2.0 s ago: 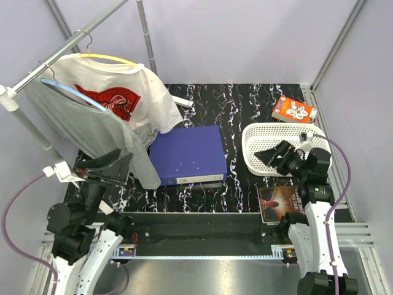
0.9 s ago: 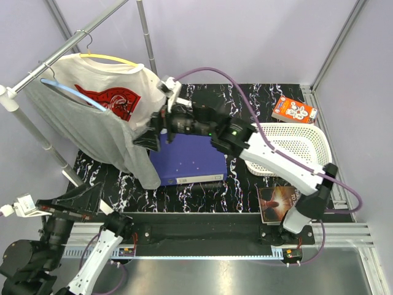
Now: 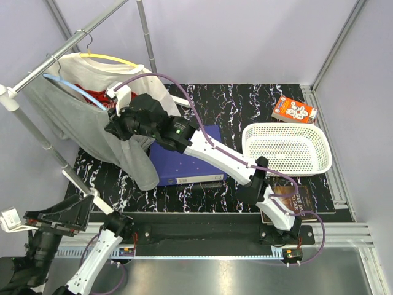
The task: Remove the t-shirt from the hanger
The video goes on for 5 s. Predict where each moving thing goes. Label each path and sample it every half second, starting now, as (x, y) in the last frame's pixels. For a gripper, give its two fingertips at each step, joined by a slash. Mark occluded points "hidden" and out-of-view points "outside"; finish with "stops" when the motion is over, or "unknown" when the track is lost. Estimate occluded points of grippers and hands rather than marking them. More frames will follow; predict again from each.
grey t-shirt: (97, 131) (98, 130) (109, 134) (131, 161) (141, 171) (143, 172) (145, 172) (142, 171) (142, 171) (151, 173) (143, 167)
light blue hanger: (74, 90) (80, 85) (103, 94) (125, 133) (134, 146) (136, 147) (133, 147) (124, 148) (125, 148) (136, 148) (129, 137)
robot's left gripper: (77, 194)/(91, 194) (78, 192)/(92, 195) (80, 187)/(94, 190) (85, 154)/(103, 156) (108, 132)/(121, 132) (124, 129)/(135, 129) (122, 131)/(122, 131) (105, 135)/(105, 135) (105, 132)/(105, 132) (107, 136)/(107, 136) (105, 137)/(105, 137)
robot's right gripper: (106, 129)/(108, 127) (108, 126)/(110, 125) (128, 133)/(129, 132) (158, 172)/(159, 171) (164, 179)/(165, 178) (164, 181)/(165, 180) (161, 186)/(170, 170) (171, 186)/(182, 171) (192, 169)/(192, 169) (228, 165)/(228, 165) (226, 176)/(226, 176)

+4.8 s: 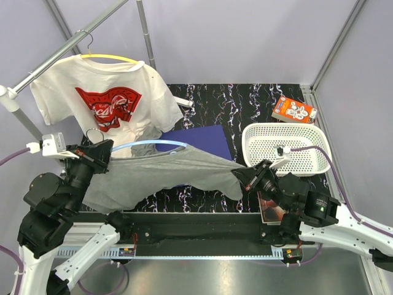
grey t-shirt: (154, 175) (124, 153) (98, 138) (83, 140) (81, 153) (83, 169) (84, 172) (85, 172) (86, 171) (90, 170) (94, 169)
light blue hanger: (141, 148) (110, 116) (76, 97) (55, 101) (68, 112) (88, 124) (87, 131) (83, 129) (83, 127) stops
robot's left gripper: (110, 139)/(110, 139) (74, 110)/(74, 110) (23, 62)/(23, 62) outside (44, 82)/(44, 82) (52, 112)/(52, 112) (43, 120)/(43, 120) (41, 119)/(41, 119) (42, 119)/(42, 119) (42, 123)/(42, 123) (22, 125)/(22, 125)
robot's right gripper: (233, 170)/(233, 170) (209, 166)/(209, 166) (181, 142)/(181, 142) (144, 135)/(144, 135) (126, 132)/(126, 132) (128, 170)/(138, 165) (155, 164)/(167, 150) (136, 152)/(145, 137) (131, 137)/(131, 137) (146, 125)/(146, 125) (131, 134)/(131, 134)

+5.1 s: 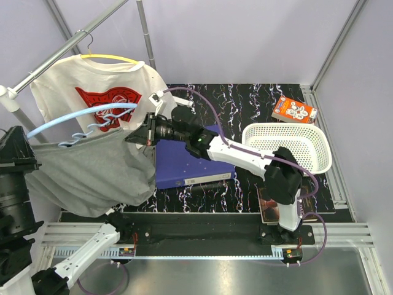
grey t-shirt: (94, 171) (103, 171) (109, 170) (117, 174) (125, 178) (125, 185) (125, 187) (125, 187) (123, 186) (122, 185) (114, 151)
light blue hanger: (80, 122) (91, 122) (89, 121) (79, 117) (85, 121) (111, 147) (111, 159) (112, 164) (112, 165) (108, 168) (101, 172)
robot's left gripper: (18, 124)/(18, 124) (45, 113)/(45, 113) (36, 126)/(36, 126) (16, 129)/(16, 129) (21, 110)/(21, 110) (59, 124)/(59, 124) (58, 133)/(58, 133) (60, 139)/(60, 139) (60, 139)/(60, 139) (56, 141)/(56, 141) (39, 149)/(39, 149)
robot's right gripper: (127, 139)/(127, 139) (118, 144)/(118, 144) (121, 150)/(121, 150) (131, 143)/(131, 143) (110, 143)/(110, 143) (120, 161)/(120, 161) (128, 183)/(140, 170) (131, 197)/(135, 177) (130, 193)/(130, 183) (128, 188)/(128, 185) (113, 147)/(114, 144)

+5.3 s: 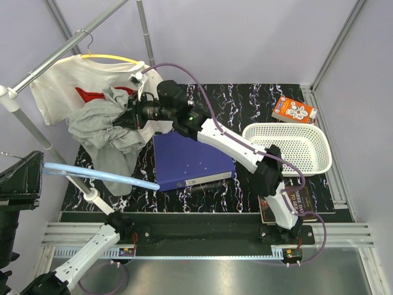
grey t-shirt: (109, 132) (174, 92) (255, 89) (282, 127) (285, 142) (291, 150) stops
light blue hanger: (97, 174) (98, 175) (106, 171) (119, 167) (132, 169) (144, 177) (151, 186) (157, 180) (153, 172) stops
robot's left gripper: (39, 150)/(39, 150) (38, 152)/(38, 152) (50, 146)/(50, 146) (72, 138)/(72, 138) (90, 138)/(90, 138) (112, 145)/(112, 145) (121, 149)/(121, 149) (137, 147)/(137, 147) stops
robot's right gripper: (113, 124)/(115, 123) (161, 89)/(163, 89) (276, 71)/(279, 71) (282, 115)/(285, 116) (302, 127)/(305, 129) (297, 139)/(300, 141) (297, 139)/(316, 150) (246, 132)/(267, 137) (195, 155)/(210, 145) (182, 199)/(189, 184) (181, 188)/(182, 186)

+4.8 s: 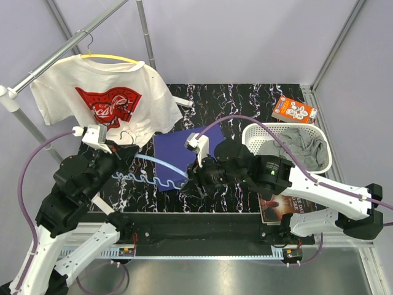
light blue hanger: (150, 171) (155, 170) (157, 147) (109, 106) (161, 61) (181, 38) (152, 32) (140, 28) (119, 39) (120, 39) (125, 36)
robot's left gripper: (138, 145)/(138, 145) (136, 146)/(141, 147) (109, 156)/(122, 161) (87, 179)/(100, 182) (90, 178)/(103, 181) (93, 175)/(107, 178) (95, 173)/(109, 175) (94, 174)/(109, 176) (93, 175)/(107, 178) stops
robot's right gripper: (181, 190)/(186, 183) (186, 189)/(187, 187) (194, 174)/(195, 172) (151, 134)/(153, 132) (200, 100)/(202, 98) (214, 75)/(216, 73) (188, 60)/(189, 58) (174, 58)/(175, 57) (154, 69)/(155, 68) (154, 69)/(155, 68) (158, 67)/(159, 66)

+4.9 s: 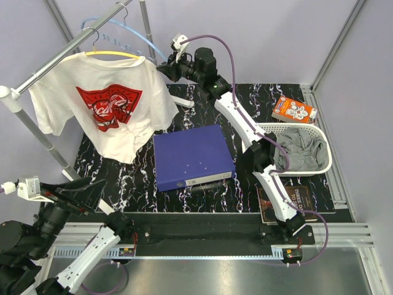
light blue hanger: (125, 37) (129, 33) (133, 36) (133, 35) (136, 34) (134, 35) (134, 36) (135, 36) (135, 36) (136, 38) (138, 40)
yellow hanger: (106, 56) (106, 57) (106, 57) (106, 57) (106, 57) (106, 57) (106, 57) (106, 57) (106, 56) (108, 52) (115, 48)
robot's left gripper: (92, 176)/(105, 179) (93, 176)/(106, 179) (96, 176)/(109, 178) (117, 159)/(130, 161) (147, 111)/(162, 109) (134, 71)/(149, 64) (121, 64)/(130, 55) (122, 61)/(132, 52) (116, 53)/(122, 48) (119, 51)/(123, 47) (134, 50)/(137, 47)
robot's right gripper: (158, 68)/(159, 67) (159, 65)/(166, 59) (170, 63)/(188, 55) (205, 110)/(224, 108) (207, 158)/(223, 152) (215, 161)/(232, 155) (223, 162)/(241, 154) (227, 160)/(245, 152) stops

